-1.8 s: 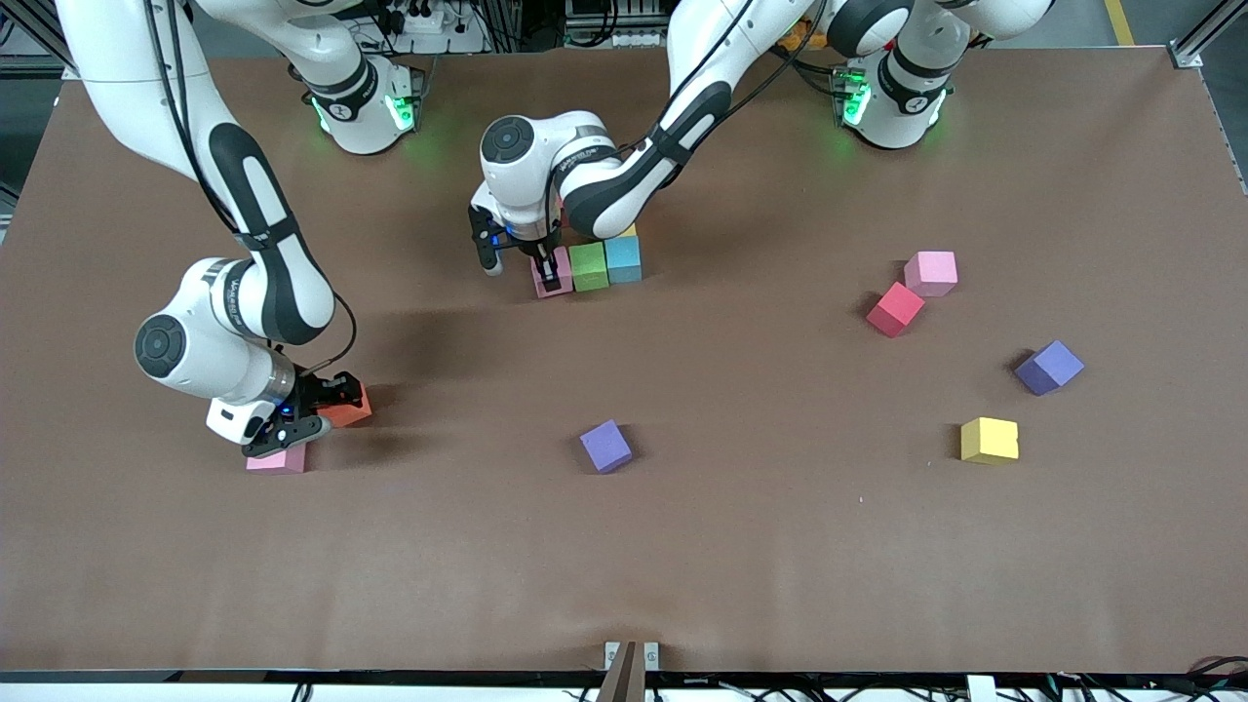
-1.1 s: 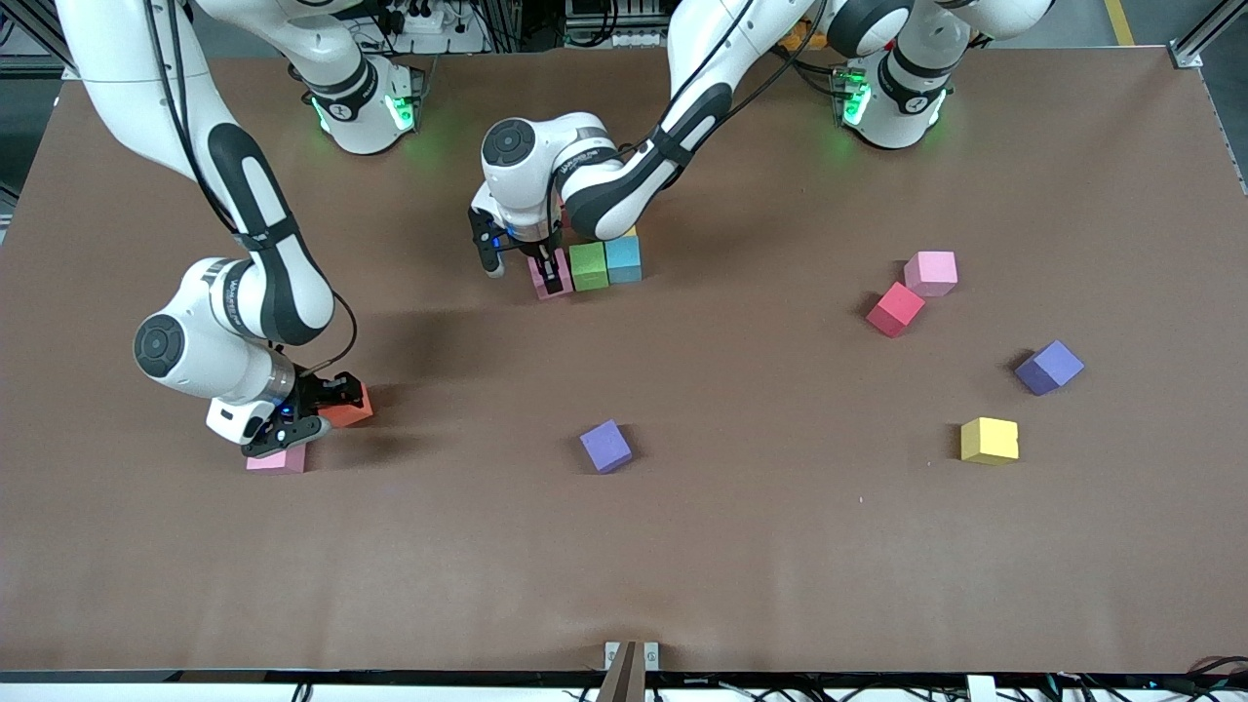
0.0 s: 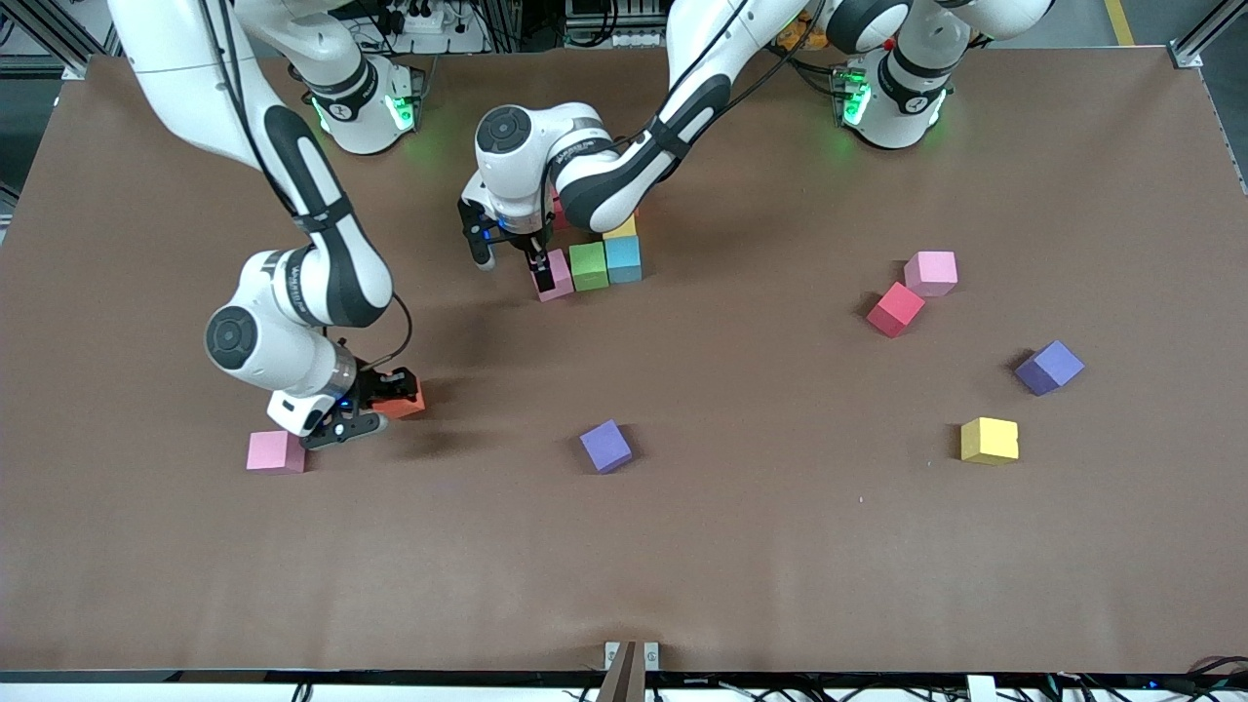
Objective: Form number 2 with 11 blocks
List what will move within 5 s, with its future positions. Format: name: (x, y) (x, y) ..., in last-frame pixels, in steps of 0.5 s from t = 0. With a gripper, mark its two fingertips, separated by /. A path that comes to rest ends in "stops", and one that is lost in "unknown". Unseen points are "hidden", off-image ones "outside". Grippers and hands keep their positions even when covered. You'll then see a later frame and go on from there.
orange block: (400, 398) (410, 396) (432, 390) (474, 376) (512, 356) (544, 334) (555, 321) stops
robot's left gripper: (528, 245)/(543, 286) (535, 225)/(556, 266) (602, 256)/(639, 297) (744, 321)/(801, 355) (889, 357)/(956, 391) (917, 356)/(985, 386) (920, 346)/(982, 370) (894, 330)/(948, 353) (875, 312)/(923, 340) stops
robot's right gripper: (384, 405)/(414, 397) (393, 403)/(423, 395) (409, 399)/(439, 390) (457, 382)/(487, 373) (503, 361)/(533, 354) (525, 340)/(556, 334) (541, 324)/(571, 321) stops

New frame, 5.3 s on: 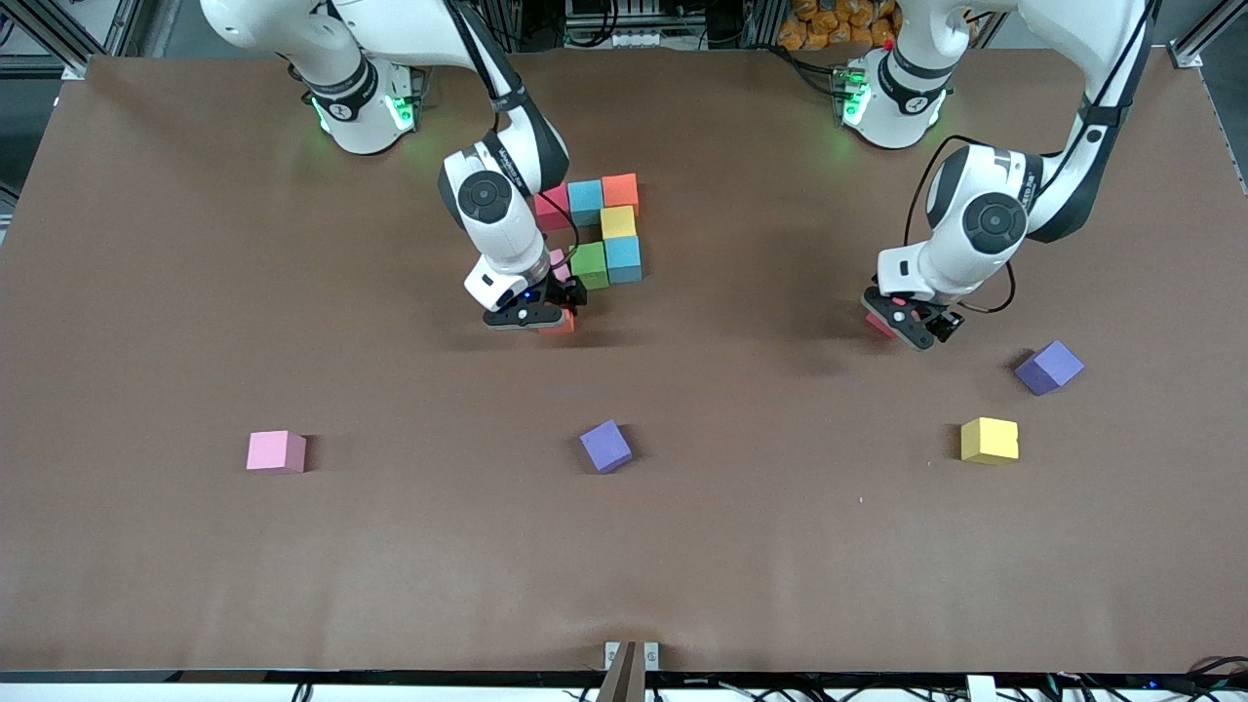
robot's left gripper: (883, 299)/(923, 333) (886, 297)/(925, 331) (884, 299)/(924, 332) (885, 299)/(925, 333) (889, 297)/(930, 330) (884, 293)/(925, 325) (880, 307)/(910, 330) (881, 317)/(909, 336) (881, 329)/(912, 345) stops
robot's right gripper: (528, 314)/(573, 311) (521, 319)/(569, 317) (525, 314)/(572, 317) (536, 307)/(583, 311) (533, 314)/(581, 315) (506, 331)/(556, 329) (439, 370)/(491, 365) (485, 359)/(536, 353) (500, 358)/(549, 353) (507, 353)/(556, 349) (444, 398)/(494, 391)

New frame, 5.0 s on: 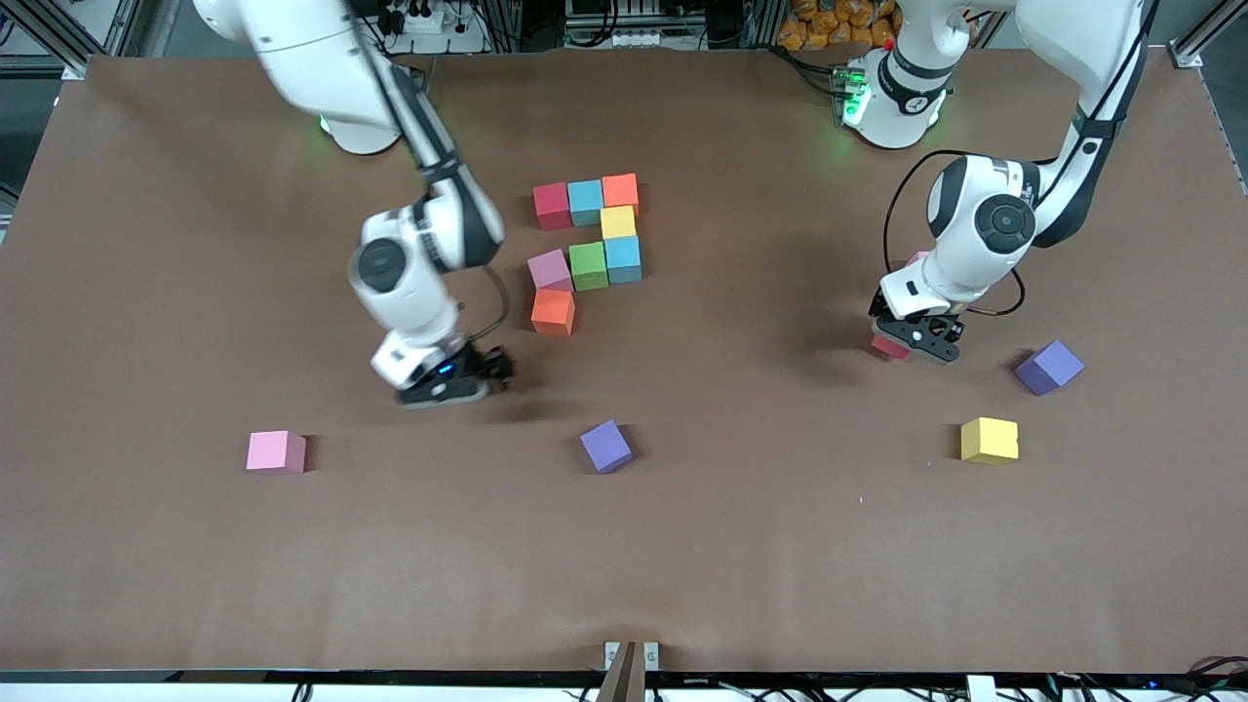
red block: (895, 335) (895, 344) (844, 357) (763, 357) (695, 361) (629, 360) (588, 357) (565, 359) (556, 363) stops
robot's left gripper: (881, 330)/(913, 345) (882, 339)/(915, 353) (823, 350)/(859, 362) (731, 355)/(769, 363) (669, 369)/(706, 375) (605, 361)/(641, 366) (569, 356)/(605, 360) (543, 356)/(579, 360) (535, 358)/(570, 363) stops
robot's right gripper: (452, 393)/(503, 386) (333, 423)/(386, 411) (263, 440)/(317, 421) (239, 433)/(293, 416) (220, 424)/(273, 410) (198, 441)/(254, 431) (238, 451)/(286, 450) (254, 452)/(301, 450) (257, 461)/(305, 453) (256, 461)/(305, 454) (247, 467)/(296, 458)

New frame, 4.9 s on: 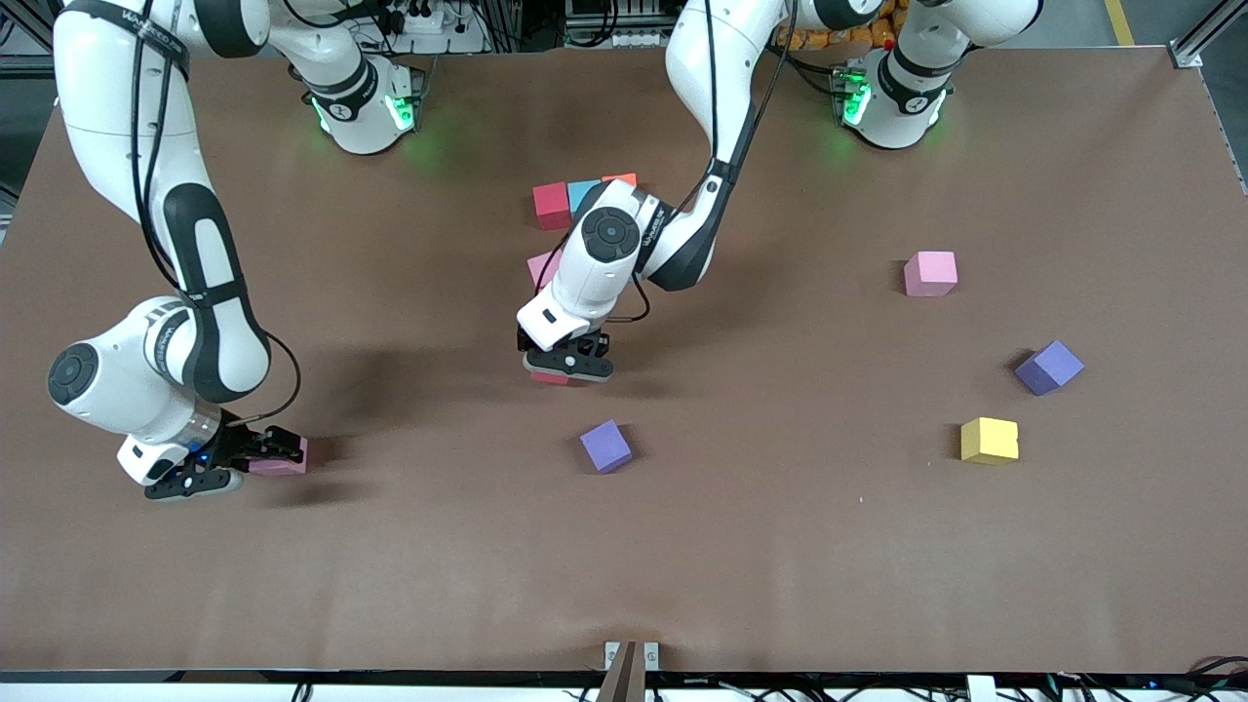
red block: (550, 363) (544, 357) (544, 355) (544, 353) (546, 345) (547, 339) stops
robot's left gripper: (532, 360)/(566, 365) (525, 353)/(558, 359) (528, 354)/(561, 360) (527, 351)/(559, 357) (528, 346)/(561, 352) (530, 340)/(563, 345) (534, 337)/(566, 342) (532, 335)/(580, 342) (532, 336)/(580, 340) (522, 332)/(572, 336) (494, 317)/(549, 326)

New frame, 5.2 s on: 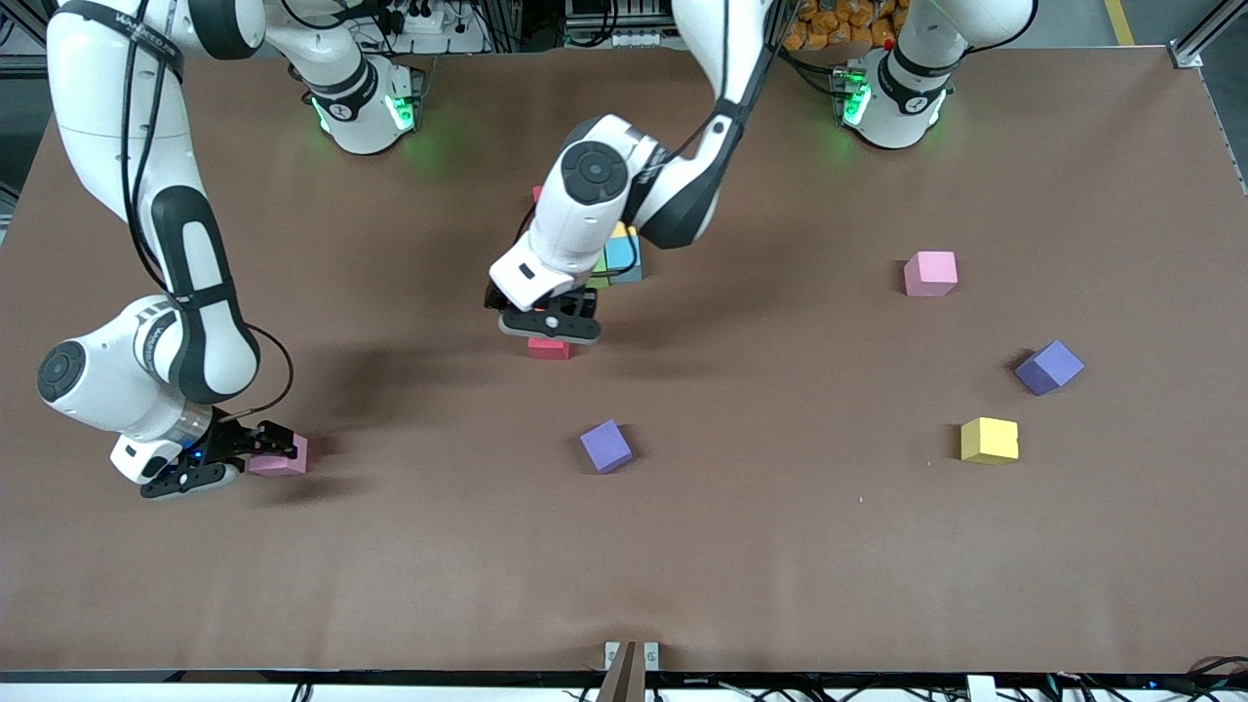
robot's left gripper: (503, 319)/(560, 326) (578, 337)/(642, 341) (738, 361)/(810, 361) (892, 353)/(972, 350) (961, 357)/(1036, 357) (938, 371)/(1011, 374) (958, 349)/(1026, 350) (974, 338)/(1039, 339) (943, 321)/(1001, 324) (910, 303)/(963, 306) (906, 293)/(958, 295)
robot's right gripper: (244, 467)/(293, 455) (253, 464)/(301, 455) (246, 476)/(294, 455) (249, 486)/(291, 446) (301, 474)/(324, 422) (272, 471)/(285, 417) (264, 468)/(272, 415) (267, 470)/(275, 417) stops

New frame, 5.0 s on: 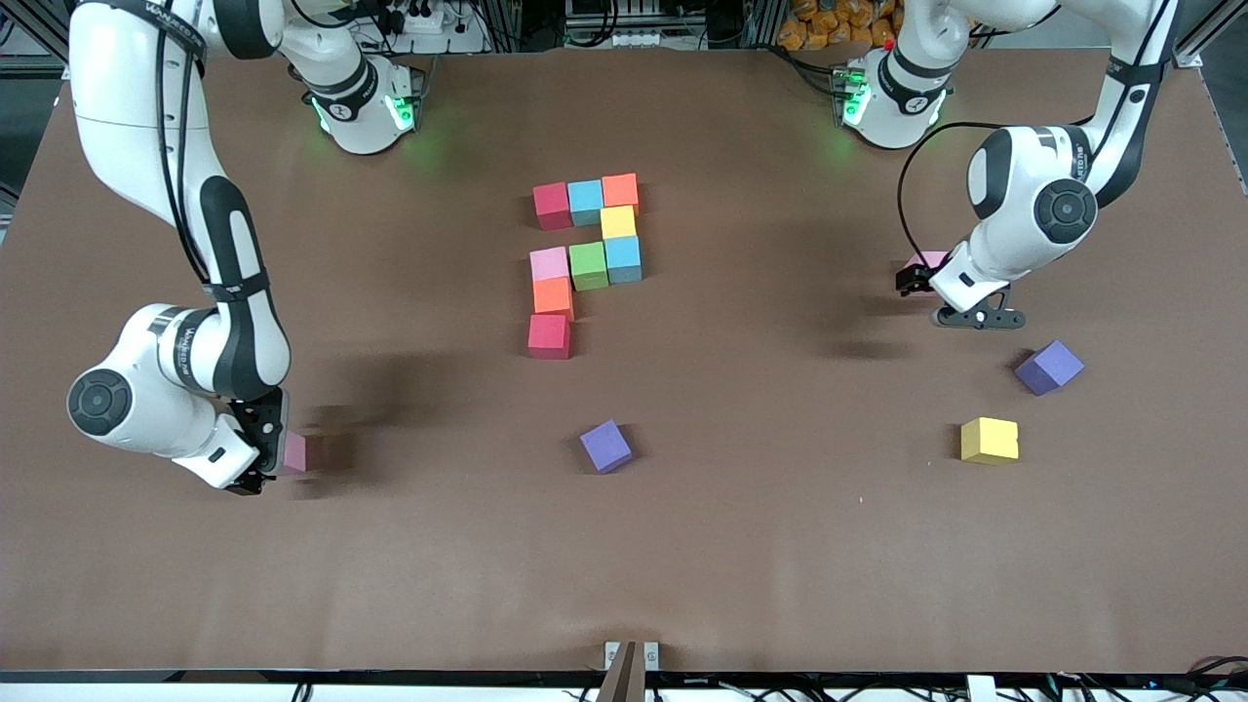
pink block: (283, 452) (283, 452) (283, 452) (286, 452) (317, 445) (367, 440) (426, 428) (486, 410) (548, 382) (590, 362) (606, 353)
pink block: (930, 273) (930, 273) (930, 275) (930, 275) (936, 285) (931, 312) (928, 324) (924, 324) (910, 326) (900, 328) (897, 328)
robot's left gripper: (905, 293)/(957, 296) (918, 288)/(969, 289) (915, 281)/(966, 281) (917, 280)/(964, 280) (928, 292)/(960, 291) (921, 320)/(953, 320) (922, 328)/(953, 330) (918, 328)/(950, 330) (907, 333)/(937, 333) (896, 335)/(925, 333) (894, 335)/(924, 333)
robot's right gripper: (269, 477)/(274, 424) (266, 479)/(272, 426) (272, 476)/(278, 429) (277, 470)/(282, 438) (305, 460)/(313, 428) (353, 454)/(364, 422) (411, 438)/(426, 408) (469, 426)/(481, 394) (544, 394)/(554, 362) (581, 375)/(588, 343) (610, 351)/(615, 321)

